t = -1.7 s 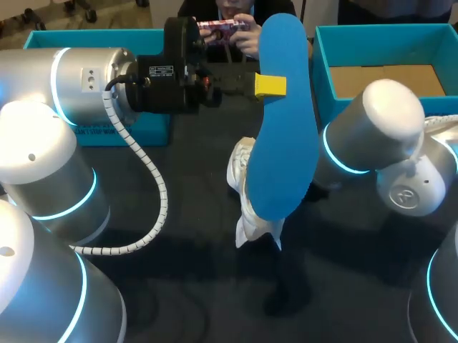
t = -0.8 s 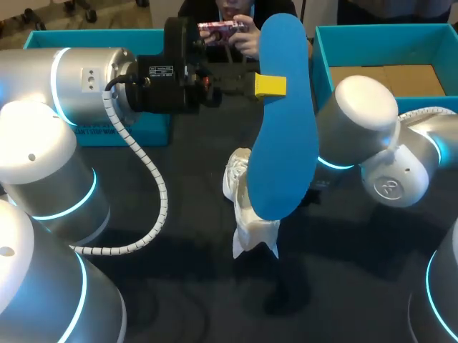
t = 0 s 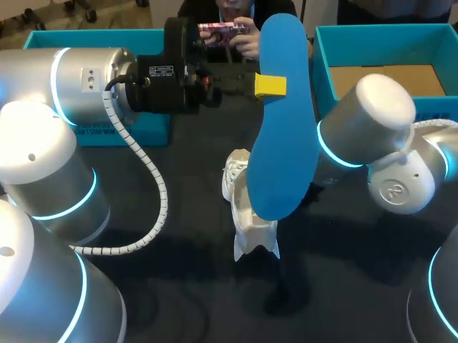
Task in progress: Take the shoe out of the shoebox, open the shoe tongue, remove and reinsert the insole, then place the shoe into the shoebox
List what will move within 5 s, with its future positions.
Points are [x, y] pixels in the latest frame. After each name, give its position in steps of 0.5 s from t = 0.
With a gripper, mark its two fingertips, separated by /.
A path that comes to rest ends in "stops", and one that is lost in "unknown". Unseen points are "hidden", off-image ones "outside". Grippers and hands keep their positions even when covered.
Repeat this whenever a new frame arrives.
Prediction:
black and blue insole: [284, 123] [284, 123] [284, 123] [284, 123] [284, 123] [284, 123] [284, 123] [279, 122] [266, 121] [253, 120] [245, 117]
robot's left gripper: [286, 87]/[286, 86] [286, 87]/[286, 86] [286, 87]/[286, 86] [286, 87]/[286, 86] [286, 87]/[286, 86] [286, 87]/[286, 86] [286, 87]/[286, 86] [286, 87]/[286, 86] [270, 105]/[269, 106] [254, 113]/[254, 114] [241, 119]/[240, 121]
robot's right gripper: [254, 213]/[274, 216] [253, 192]/[283, 204] [262, 193]/[289, 205] [274, 168]/[293, 187] [301, 155]/[307, 178] [305, 131]/[308, 157] [306, 113]/[307, 142] stops

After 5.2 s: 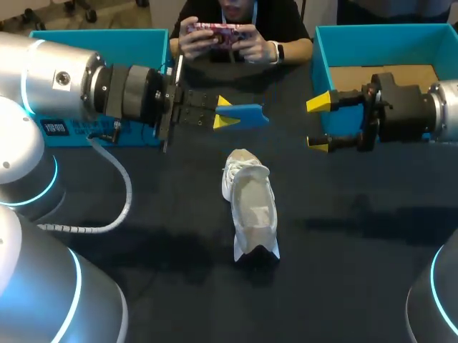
black and blue insole: [243, 116] [241, 128] [235, 139] [239, 147] [247, 154] [259, 152] [268, 150] [272, 152] [276, 153] [277, 155] [274, 159]
robot's left gripper: [241, 117]/[241, 119] [239, 126]/[239, 128] [232, 144]/[232, 145] [239, 158]/[239, 159] [248, 166]/[248, 167] [260, 162]/[260, 163] [269, 160]/[269, 161] [267, 159]/[263, 168] [252, 144]/[235, 172] [261, 122]/[232, 156] [266, 122]/[234, 153]
robot's right gripper: [307, 110]/[307, 141] [307, 110]/[307, 141] [307, 110]/[307, 141] [303, 111]/[303, 143] [284, 119]/[284, 153] [271, 120]/[271, 143] [269, 129]/[269, 133] [273, 132]/[273, 134] [280, 137]/[280, 139] [276, 141]/[276, 143] [273, 143]/[273, 144]

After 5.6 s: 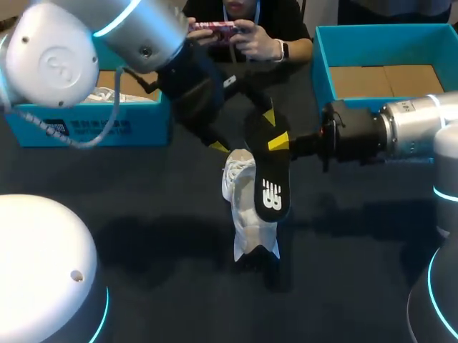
black and blue insole: [270, 163] [269, 163] [268, 164] [267, 164] [268, 161] [269, 158] [276, 156] [282, 156] [282, 157] [278, 155] [268, 156]
robot's left gripper: [272, 123]/[231, 147] [284, 129]/[238, 145] [288, 130]/[241, 141] [291, 134]/[243, 144] [295, 130]/[248, 140] [295, 122]/[250, 135] [276, 108]/[236, 131] [262, 104]/[231, 135] [256, 110]/[232, 139] [251, 116]/[238, 146] [255, 116]/[249, 147]
robot's right gripper: [269, 149]/[269, 151] [265, 148]/[266, 150] [266, 149]/[266, 151] [267, 149]/[267, 151] [265, 150]/[266, 152] [266, 147]/[266, 148] [278, 144]/[278, 145] [282, 142]/[282, 143] [282, 144]/[282, 145] [281, 141]/[281, 142] [267, 143]/[267, 144]

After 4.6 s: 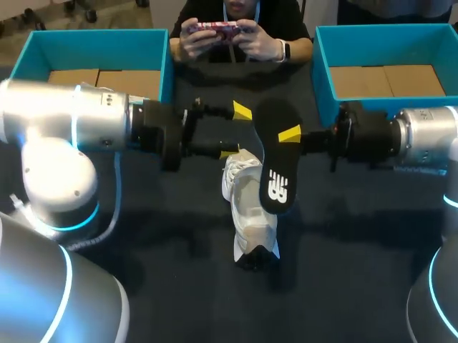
black and blue insole: [278, 155] [268, 156] [266, 156] [263, 159] [262, 158] [262, 157] [262, 158] [261, 162] [257, 165] [254, 166] [247, 161]
robot's left gripper: [250, 118]/[239, 148] [257, 117]/[251, 148] [259, 116]/[254, 147] [264, 114]/[260, 140] [264, 122]/[263, 134] [267, 126]/[266, 136] [268, 131]/[268, 133] [268, 136]/[268, 138] [261, 142]/[261, 144] stops
robot's right gripper: [279, 141]/[279, 142] [267, 143]/[267, 144] [267, 142]/[267, 144] [263, 145]/[263, 147] [263, 144]/[263, 145] [263, 143]/[263, 144] [263, 144]/[263, 145] [270, 142]/[272, 159] [292, 143]/[301, 162] [298, 146]/[306, 164] [301, 158]/[310, 166]

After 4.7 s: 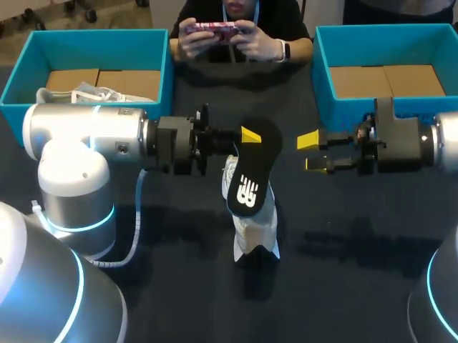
black and blue insole: [254, 166] [243, 157] [230, 151] [223, 151] [224, 162] [224, 173] [228, 183] [233, 192] [237, 206] [240, 212] [243, 215]
robot's left gripper: [260, 141]/[260, 144] [255, 141]/[255, 143] [244, 137]/[243, 140] [236, 142]/[235, 145] [231, 155]/[231, 158] [233, 164]/[233, 167] [242, 179]/[242, 182] [242, 188]/[243, 191] [245, 196]/[245, 199] [248, 202]/[248, 205] [250, 205]/[250, 208]
robot's right gripper: [298, 146]/[306, 164] [303, 162]/[311, 162] [302, 178]/[300, 160] [306, 178]/[301, 156] [313, 190]/[312, 157] [309, 195]/[310, 160] [309, 202]/[309, 165] [303, 212]/[300, 176] [290, 217]/[287, 182] stops

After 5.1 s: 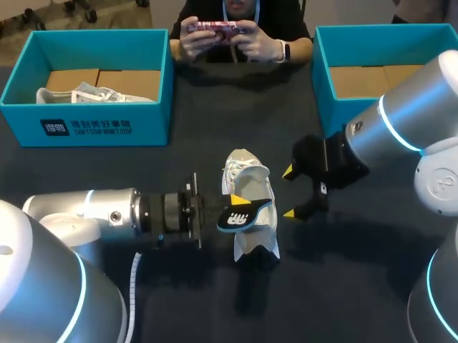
black and blue insole: [243, 215] [248, 218] [251, 218] [254, 218] [256, 218] [256, 215] [255, 212] [255, 212] [256, 206] stops
robot's left gripper: [251, 205]/[251, 207] [253, 208]/[253, 210] [254, 207]/[254, 209] [258, 204]/[258, 206] [258, 205]/[258, 207] [259, 197]/[259, 208] [256, 201]/[255, 209] [254, 209]/[254, 212] [255, 204]/[255, 206] [258, 194]/[257, 213] [258, 203]/[257, 213]

